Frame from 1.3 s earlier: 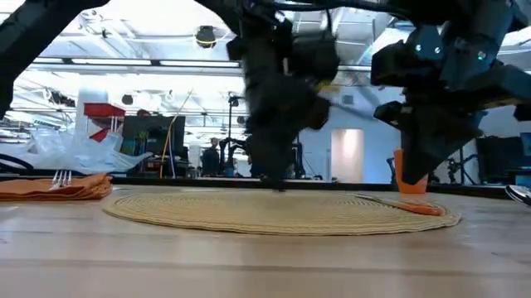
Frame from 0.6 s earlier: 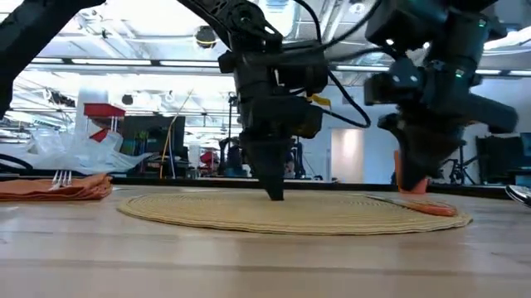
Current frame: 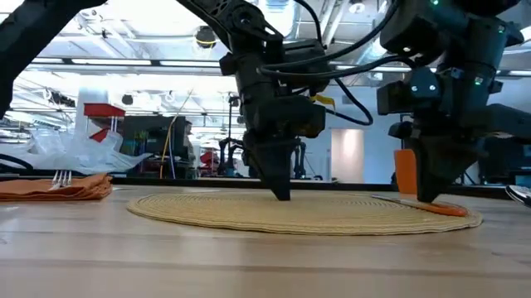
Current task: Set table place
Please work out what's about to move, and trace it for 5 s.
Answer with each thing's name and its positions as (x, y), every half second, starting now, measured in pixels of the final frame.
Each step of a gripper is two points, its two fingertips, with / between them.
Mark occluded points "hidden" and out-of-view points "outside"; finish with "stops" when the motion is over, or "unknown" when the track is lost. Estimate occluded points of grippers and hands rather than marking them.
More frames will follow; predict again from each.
round woven placemat: (304, 211) (312, 212) (320, 212) (328, 213) (339, 213) (340, 213) (340, 213) (340, 213) (340, 213) (344, 213) (348, 213)
left gripper: (281, 199)/(288, 199) (286, 200)/(293, 199) (291, 200)/(298, 199) (296, 200)/(303, 199) (304, 200)/(311, 199) (305, 200)/(312, 199) (305, 200)/(312, 199) (305, 200)/(312, 199) (305, 200)/(312, 199) (308, 200)/(314, 199) (311, 200)/(317, 199)
right gripper: (421, 200)/(429, 202) (415, 199)/(423, 201) (410, 199)/(417, 200) (404, 198)/(412, 199) (409, 188)/(417, 191) (439, 185)/(449, 187) (470, 208)/(483, 210) (471, 207)/(484, 210) (471, 206)/(485, 209) (463, 203)/(476, 207) (439, 176)/(449, 180)

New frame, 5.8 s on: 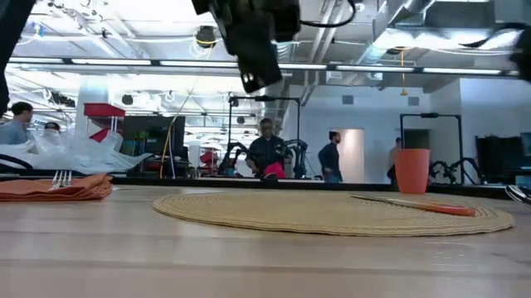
orange-handled spoon: (524, 196) (524, 196) (528, 195) (492, 188) (455, 181) (426, 175) (425, 191) (428, 192) (433, 196) (438, 199) (435, 200)
left gripper: (250, 91)/(274, 82) (212, 113)/(235, 106) (212, 119)/(233, 112) (203, 128)/(223, 122) (194, 136)/(213, 131) (188, 144)/(208, 139) (191, 143)/(211, 138) (192, 143)/(212, 138) (192, 143)/(213, 138) (193, 142)/(214, 138) (204, 147)/(223, 142)
right gripper: outside outside outside outside outside (393, 173)/(402, 175) (389, 186)/(398, 188) (393, 188)/(403, 190) (397, 192)/(408, 194) (401, 195)/(413, 198) (401, 180)/(413, 182)

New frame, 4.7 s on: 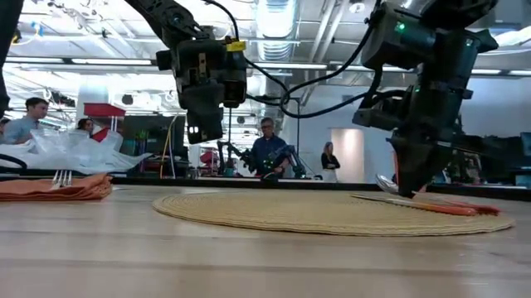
round woven placemat: (334, 213) (334, 213) (334, 213) (334, 213) (327, 213) (310, 214) (267, 212) (254, 209) stops
orange-handled knife: (417, 205) (417, 205) (417, 205) (417, 205) (413, 205) (402, 205) (367, 205) (350, 204) stops
orange-handled spoon: (436, 199) (434, 200) (433, 200) (431, 200) (427, 201) (416, 201) (382, 200) (368, 198) stops
left gripper: (193, 142)/(216, 137) (211, 150)/(228, 145) (229, 157)/(240, 153) (246, 164)/(252, 161) (214, 181)/(221, 180) (185, 200)/(192, 200) (168, 189)/(176, 189) (110, 152)/(116, 152) (2, 124)/(8, 123) outside outside
right gripper: (399, 195)/(412, 197) (403, 170)/(414, 172) (406, 146)/(417, 148) (410, 122)/(420, 123) (410, 122)/(420, 124) (410, 123)/(420, 124) (408, 123)/(417, 125) (404, 121)/(411, 123) (400, 118)/(407, 121) stops

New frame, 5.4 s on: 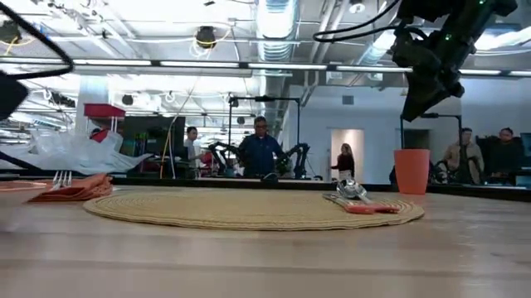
round woven placemat: (254, 209) (255, 209) (256, 209) (256, 209) (256, 209) (256, 209) (260, 208) (265, 208) (265, 208) (265, 208) (261, 208)
white plate with orange pattern: (4, 199) (26, 205) (40, 207) (41, 207) (44, 209) (47, 210) (79, 173) (145, 76) (234, 154) (248, 159) (243, 168)
left gripper: outside outside (58, 151)/(70, 149) outside outside outside outside (25, 98)/(29, 81) (164, 141)/(169, 132) (178, 145)/(183, 134) (170, 155)/(178, 147)

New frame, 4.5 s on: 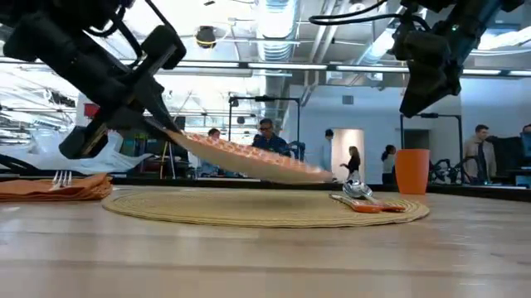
round woven placemat: (265, 208) (261, 208) (256, 208) (250, 208) (244, 207) (239, 206) (235, 205) stops
orange-handled knife: (354, 204) (353, 204) (352, 204) (349, 204) (343, 204) (336, 204) (327, 204) stops
orange-handled spoon: (371, 198) (368, 198) (365, 197) (361, 197) (356, 197) (351, 196) (345, 196) stops
white plate with orange pattern: (248, 159) (243, 168) (238, 176) (232, 183) (225, 187) (221, 189) stops
left gripper: (178, 145)/(183, 134) (170, 155)/(178, 147) (162, 165)/(174, 160) (153, 174)/(171, 169) (143, 180)/(172, 172) (141, 191)/(165, 179) (119, 155)/(130, 151) (84, 164)/(90, 164) (70, 182)/(78, 182) (71, 188)/(85, 186) (28, 192)/(44, 190)

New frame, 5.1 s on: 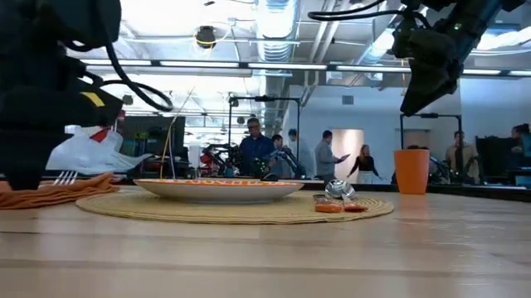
left gripper: (17, 192)/(33, 191) (3, 191)/(19, 190) (12, 190)/(28, 190) (55, 153)/(65, 153) (12, 162)/(22, 161) (52, 159)/(60, 159) (92, 156)/(99, 156) (104, 180)/(110, 179) (111, 181)/(116, 181) (100, 168)/(105, 168) (87, 177)/(94, 177)

